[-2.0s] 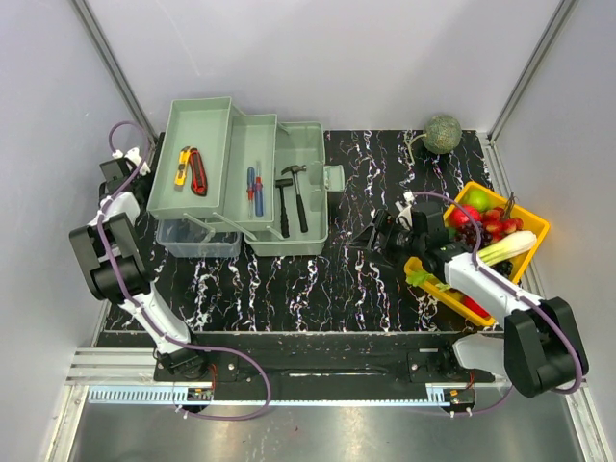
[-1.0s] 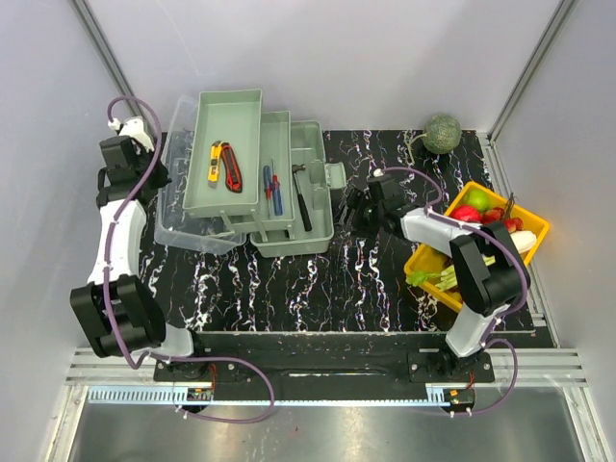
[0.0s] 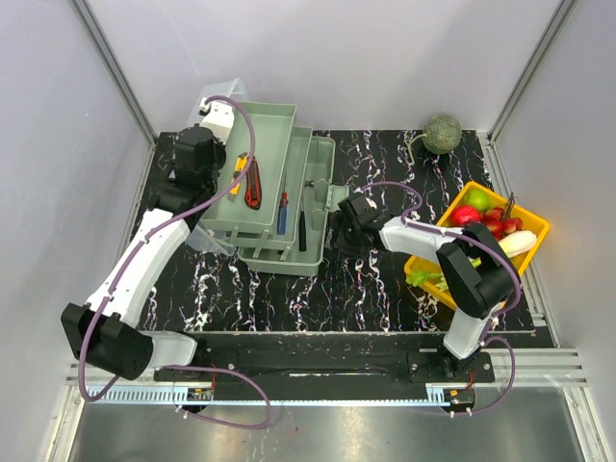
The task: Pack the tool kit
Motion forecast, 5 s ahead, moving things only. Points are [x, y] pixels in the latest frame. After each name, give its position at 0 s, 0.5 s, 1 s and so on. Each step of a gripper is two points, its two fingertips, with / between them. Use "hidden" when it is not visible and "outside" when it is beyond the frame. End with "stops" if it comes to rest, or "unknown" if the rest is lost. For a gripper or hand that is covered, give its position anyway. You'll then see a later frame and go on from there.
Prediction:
green toolbox with clear lid: [266, 187] [267, 192] [269, 192] [272, 193] [281, 198] [286, 201] stops
robot's left gripper: [200, 148]/[201, 148] [225, 153]/[227, 153] [241, 156]/[245, 158] [266, 160]/[271, 160] [295, 170]/[302, 171] [277, 161]/[308, 164] [224, 185]/[254, 178] [235, 217]/[262, 210] [240, 223]/[264, 214] [243, 222]/[266, 214] [247, 222]/[269, 214]
robot's right gripper: [325, 248]/[344, 255] [325, 249]/[344, 256] [325, 248]/[344, 256] [326, 245]/[344, 254] [327, 244]/[344, 253] [342, 242]/[361, 252] [353, 221]/[371, 234] [343, 205]/[357, 220] [335, 202]/[342, 216] [330, 201]/[331, 217] [332, 196]/[336, 210]

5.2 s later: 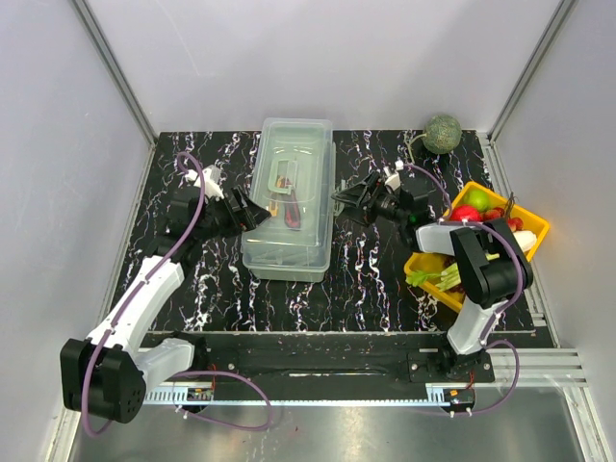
robot's right gripper: [333, 196]/[340, 209] [332, 186]/[336, 192] [335, 192]/[341, 199] [346, 195]/[359, 210] [338, 198]/[341, 214] [337, 192]/[336, 209] [338, 195]/[339, 207] [329, 185]/[333, 193] [335, 187]/[341, 195] [355, 200]/[362, 212] [354, 204]/[355, 210]

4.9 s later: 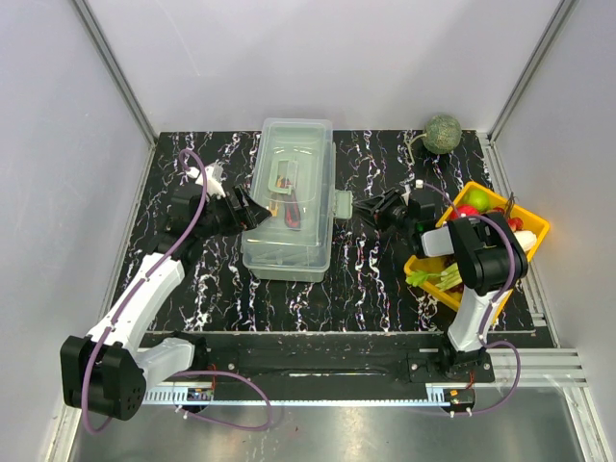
green toolbox with clear lid: [291, 200] [291, 200] [291, 200] [291, 200] [290, 200] [290, 200] [290, 199] [288, 199] [285, 197] [283, 197] [282, 190]
robot's left gripper: [248, 220]/[269, 214] [248, 220]/[269, 214] [248, 220]/[269, 214] [248, 220]/[269, 214] [247, 220]/[269, 214] [247, 220]/[269, 214] [247, 220]/[269, 214] [247, 219]/[269, 213] [246, 219]/[268, 213] [243, 214]/[270, 205] [244, 192]/[269, 183]
robot's right gripper: [354, 204]/[355, 210] [347, 193]/[350, 209] [334, 191]/[336, 205] [334, 193]/[335, 206] [332, 193]/[338, 203] [332, 196]/[339, 204] [331, 192]/[342, 202] [329, 186]/[340, 197] [323, 185]/[335, 199] [322, 184]/[325, 199] [321, 185]/[322, 201]

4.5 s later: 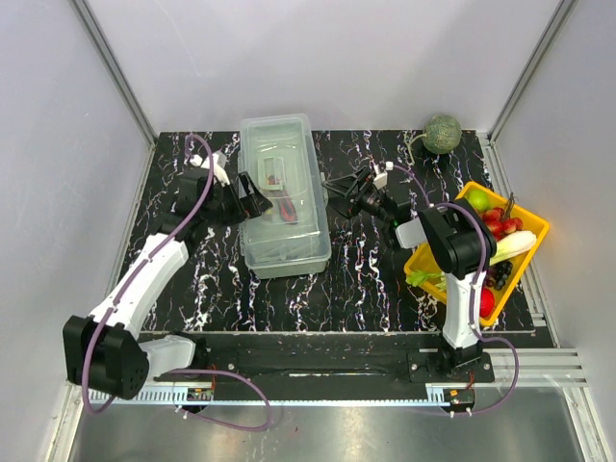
robot's left gripper: [243, 213]/[270, 204] [244, 191]/[269, 182] [244, 189]/[270, 183] [245, 188]/[271, 182] [246, 188]/[271, 182] [248, 186]/[273, 180] [248, 185]/[274, 179] [244, 180]/[270, 171] [248, 174]/[272, 165] stops
robot's right gripper: [322, 184]/[325, 199] [321, 185]/[322, 201] [321, 188]/[323, 200] [322, 184]/[326, 196] [322, 179]/[331, 190] [316, 169]/[323, 176] [341, 165]/[352, 177] [351, 179]/[353, 196] [344, 165]/[341, 182] [332, 169]/[330, 184] [327, 175]/[328, 188]

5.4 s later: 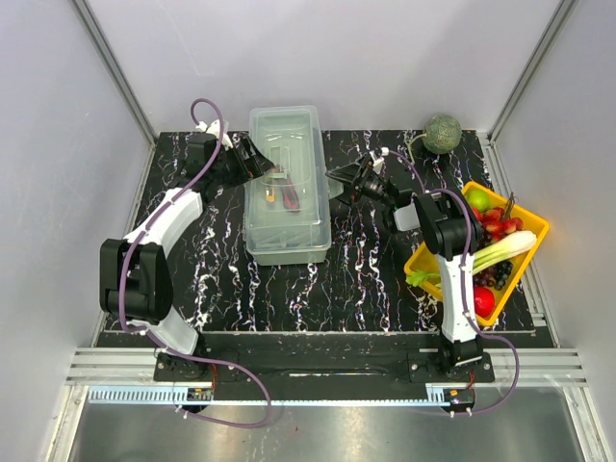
robot's right gripper: [326, 174]/[326, 188] [328, 172]/[329, 188] [326, 172]/[335, 188] [327, 178]/[334, 188] [327, 177]/[335, 186] [326, 171]/[331, 177] [324, 170]/[326, 174] [324, 171]/[326, 174] [339, 166]/[345, 171] [347, 191]/[347, 191] [331, 183]/[331, 183]

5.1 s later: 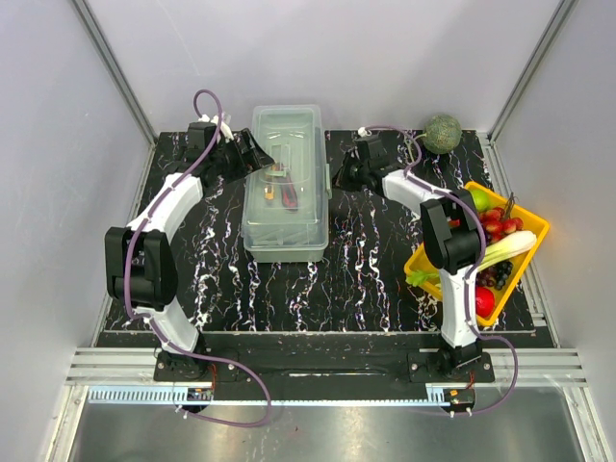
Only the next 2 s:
robot's left gripper: [252, 173]/[273, 163] [252, 172]/[273, 162] [242, 165]/[266, 153] [192, 190]/[223, 179] [171, 279]/[204, 274]
robot's right gripper: [329, 185]/[329, 185] [326, 185]/[326, 185] [364, 185]/[367, 186] [411, 194]/[443, 207] [448, 246]/[481, 258]

